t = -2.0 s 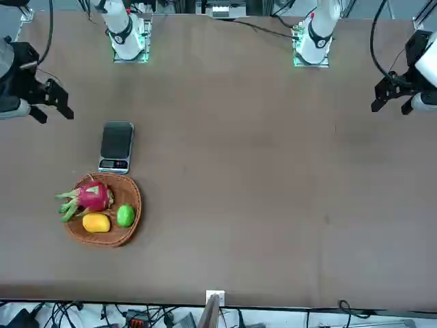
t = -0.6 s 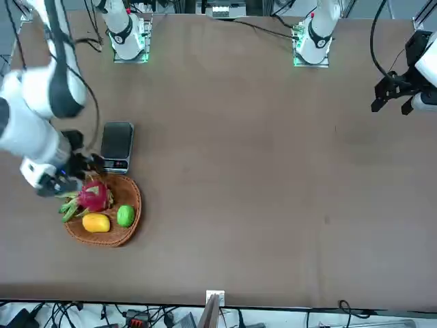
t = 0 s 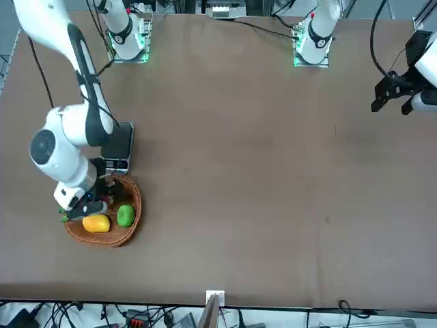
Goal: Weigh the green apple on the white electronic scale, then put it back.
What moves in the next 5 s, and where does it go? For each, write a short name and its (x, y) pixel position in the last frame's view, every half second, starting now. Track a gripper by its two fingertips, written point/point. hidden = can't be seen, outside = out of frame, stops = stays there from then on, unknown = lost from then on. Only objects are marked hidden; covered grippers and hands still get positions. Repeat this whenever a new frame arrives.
green apple: (126, 215) (126, 216) (126, 216) (126, 217) (126, 217) (126, 217) (125, 218) (123, 221) (118, 195) (112, 169) (107, 143)
left gripper: (107, 199)/(124, 196) (113, 208)/(129, 205) (116, 213)/(132, 210) (119, 218)/(135, 215) (119, 218)/(135, 215) (119, 217)/(134, 215) (119, 219)/(133, 216) (117, 222)/(132, 219) (111, 196)/(127, 193) (105, 170)/(121, 167) (100, 143)/(116, 140)

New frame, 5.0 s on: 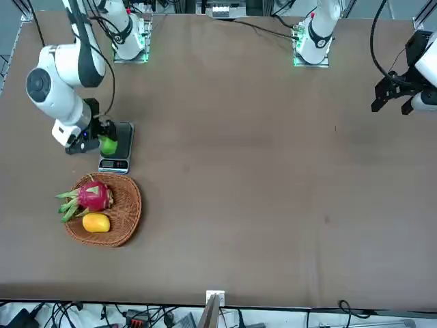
left gripper: (100, 143)/(116, 140) (101, 143)/(117, 139) (103, 142)/(118, 139) (104, 141)/(119, 138) (105, 141)/(120, 138) (104, 141)/(121, 138) (93, 140)/(111, 137) (64, 131)/(88, 126) (47, 122)/(74, 117) (33, 113)/(62, 108) (44, 121)/(71, 116)

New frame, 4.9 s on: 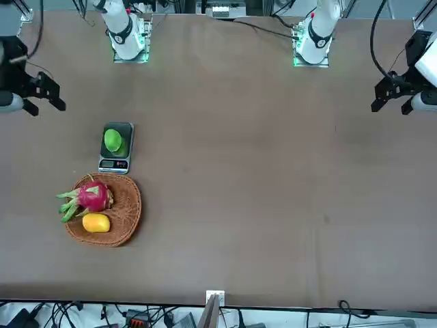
green apple: (113, 140) (113, 140) (113, 140) (113, 140) (113, 140) (113, 140) (113, 141) (113, 141) (113, 142) (110, 146) (106, 160)
left gripper: (36, 115)/(64, 110) (67, 138)/(90, 134) (92, 140)/(110, 137) (100, 140)/(116, 137) (104, 142)/(119, 138) (105, 142)/(121, 139) (106, 144)/(121, 141) (106, 145)/(122, 142) (106, 145)/(121, 142) (103, 149)/(119, 146) (99, 163)/(116, 161)

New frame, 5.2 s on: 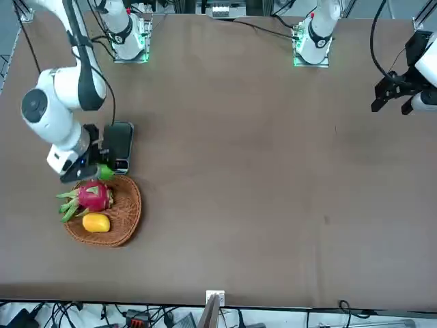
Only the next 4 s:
green apple: (104, 169) (112, 195) (119, 203) (121, 207) stops
left gripper: (97, 172)/(114, 169) (105, 198)/(121, 195) (112, 207)/(128, 204) (114, 210)/(130, 208) (114, 211)/(132, 208) (107, 208)/(126, 205) (90, 188)/(111, 185) (70, 156)/(96, 152) (53, 118)/(81, 112)

